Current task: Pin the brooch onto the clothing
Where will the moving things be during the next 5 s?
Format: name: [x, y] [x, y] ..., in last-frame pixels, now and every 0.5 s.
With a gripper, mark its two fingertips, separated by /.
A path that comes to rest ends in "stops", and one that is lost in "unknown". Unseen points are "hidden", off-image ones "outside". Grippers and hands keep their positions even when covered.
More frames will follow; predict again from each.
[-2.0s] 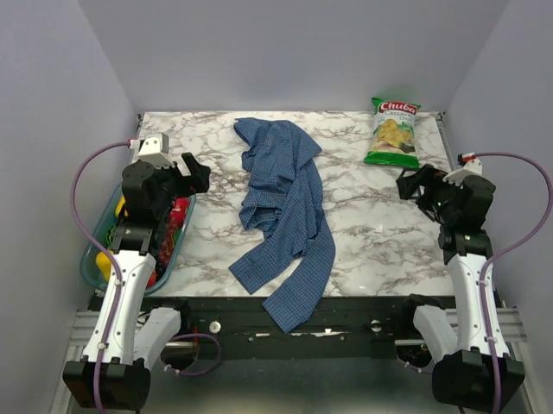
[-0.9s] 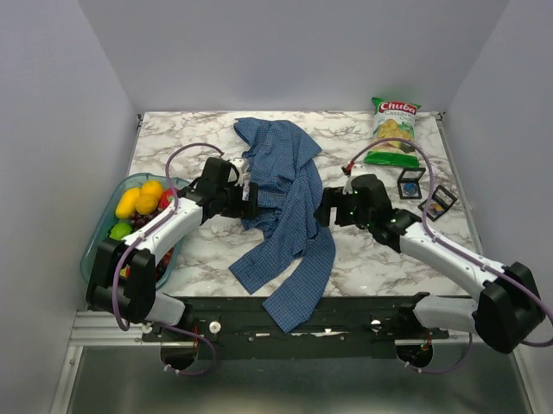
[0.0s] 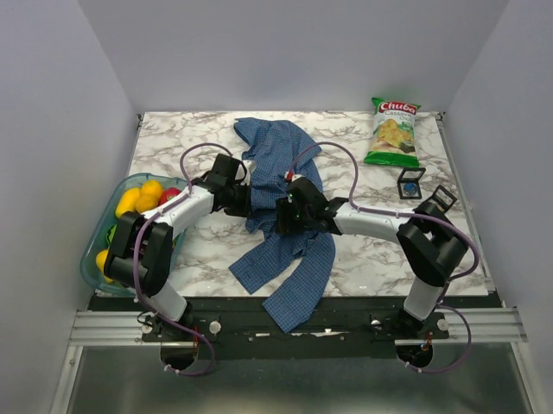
blue checked shirt: [286, 216] [285, 213] [282, 207] [267, 195] [252, 170] [249, 135] [267, 155] [275, 180] [267, 190] [264, 193] [264, 193]
robot's left gripper: [253, 215]/[253, 215] [237, 201]/[237, 201] [197, 185]/[197, 185] [191, 164]/[191, 164] [166, 98]/[166, 98] [175, 65]/[175, 65] [198, 92]/[198, 92] [220, 195]/[220, 195] [207, 194]/[207, 194] [197, 190]/[197, 190] [199, 190]/[199, 190]
robot's right gripper: [276, 230]/[290, 227] [290, 216]/[290, 216] [373, 190]/[373, 190] [393, 133]/[393, 133] [398, 127]/[398, 127] [401, 79]/[401, 79] [412, 96]/[412, 96] [349, 206]/[349, 206] [293, 247]/[295, 246] [307, 169]/[335, 168] [313, 146]/[337, 145]

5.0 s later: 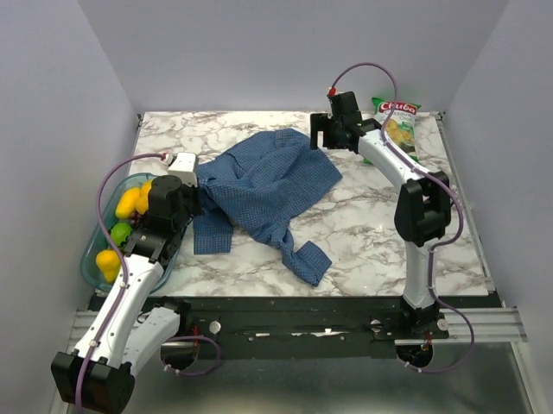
blue checked shirt: [264, 193] [264, 193] [264, 193] [268, 208] [271, 217] [273, 223] [273, 225] [274, 226] [284, 227] [288, 226] [290, 232]
robot's left gripper: [199, 190]/[199, 190] [201, 191]/[201, 191] [201, 191]/[201, 191] [206, 182]/[206, 182] [228, 132]/[228, 132] [223, 169]/[223, 169] [227, 172]/[227, 172] [233, 171]/[233, 171] [261, 126]/[261, 126] [223, 120]/[244, 123] [231, 140]/[256, 143]
robot's right gripper: [312, 145]/[337, 144] [318, 165]/[339, 163] [320, 168]/[333, 166] [338, 198]/[338, 198] [323, 252]/[323, 252] [316, 185]/[340, 185] [321, 191]/[341, 189] [330, 203]/[330, 203] [335, 240]/[335, 240] [316, 256]/[340, 256] [323, 184]/[348, 185]

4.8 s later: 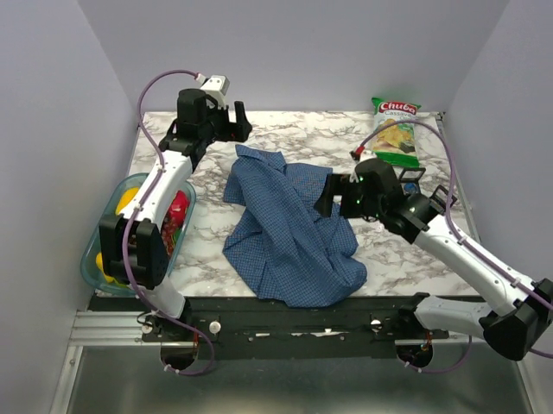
blue checked shirt: [290, 232] [290, 232] [290, 232] [291, 230] [292, 221] [289, 212] [281, 223] [283, 222] [283, 222] [279, 207] [276, 173]
robot's left gripper: [225, 124]/[250, 127] [231, 167]/[254, 167] [242, 175]/[253, 174] [249, 174]/[249, 174] [235, 152]/[235, 152] [206, 152]/[206, 152] [206, 158]/[206, 158] [207, 158]/[207, 158] [208, 158]/[208, 158] [210, 153]/[210, 153] [191, 97]/[191, 97]
robot's right gripper: [317, 205]/[343, 205] [325, 178]/[349, 182] [323, 188]/[343, 193] [326, 191]/[326, 191] [352, 150]/[352, 150] [320, 169]/[320, 169] [312, 172]/[333, 173] [341, 166]/[364, 168] [347, 174]/[358, 175] [358, 168]/[358, 168] [416, 119]/[416, 119]

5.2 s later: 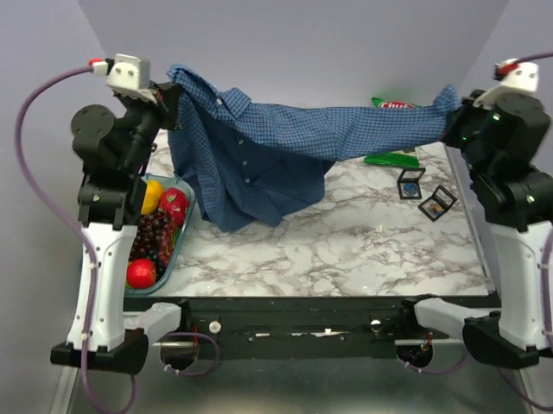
blue checked shirt: [275, 148] [294, 151] [286, 210] [294, 235] [293, 237] [292, 238] stops
robot's left gripper: [178, 81]/[178, 81] [138, 78]/[138, 78] [225, 85]/[225, 85] [257, 120]/[281, 128] [276, 180]/[297, 185] [269, 204]/[290, 204] [258, 205]/[279, 202] [250, 207]/[272, 204] [265, 195]/[290, 204] [314, 244]/[331, 267] [320, 268]/[338, 287]
robot's right gripper: [453, 113]/[453, 113] outside [478, 148]/[478, 148] [436, 185]/[436, 185] [442, 201]/[442, 201] [447, 210]/[447, 210] [448, 212]/[448, 212] [437, 211]/[460, 220] [411, 209]/[434, 219] [396, 206]/[417, 216] [398, 203]/[418, 213]

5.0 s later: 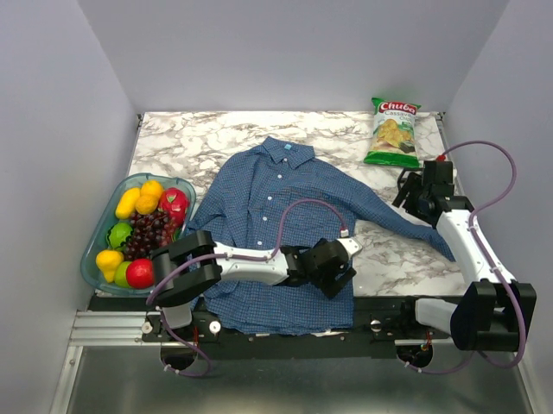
blue checked shirt: [288, 239] [288, 239] [285, 236] [284, 236] [283, 236] [283, 236] [283, 236] [291, 239] [299, 241] stops
robot's left gripper: [321, 269]/[338, 288] [331, 285]/[331, 285] [309, 292]/[309, 292] [297, 289]/[297, 289] [295, 287]/[295, 287] [305, 258]/[329, 277] [286, 274]/[301, 283] [308, 284]/[317, 289] [347, 284]/[355, 290] [339, 250]/[360, 270] [232, 204]/[259, 210]
robot's right gripper: [398, 203]/[419, 214] [399, 204]/[420, 214] [390, 212]/[410, 221] [386, 212]/[405, 221] [386, 204]/[404, 212] [386, 196]/[409, 205] [329, 224]/[342, 224] [320, 226]/[333, 227] [336, 214]/[349, 216] [336, 202]/[357, 204] [314, 203]/[337, 202]

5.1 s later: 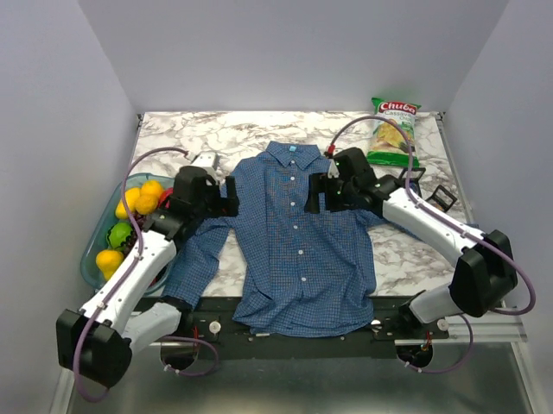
blue checked shirt: [303, 242] [303, 242] [303, 242] [305, 242] [308, 241] [310, 241] [311, 241] [312, 241] [320, 242] stops
robot's left gripper: [213, 201]/[241, 202] [203, 207]/[230, 208] [201, 206]/[229, 207] [201, 206]/[229, 208] [214, 215]/[239, 219] [217, 225]/[242, 228] [231, 236]/[233, 236] [240, 218]/[240, 218] [289, 257]/[289, 257] [266, 236]/[294, 242] [222, 233]/[248, 229]
robot's right gripper: [305, 209]/[328, 206] [267, 240]/[284, 234] [257, 242]/[271, 238] [269, 239]/[269, 239] [303, 224]/[303, 224] stops

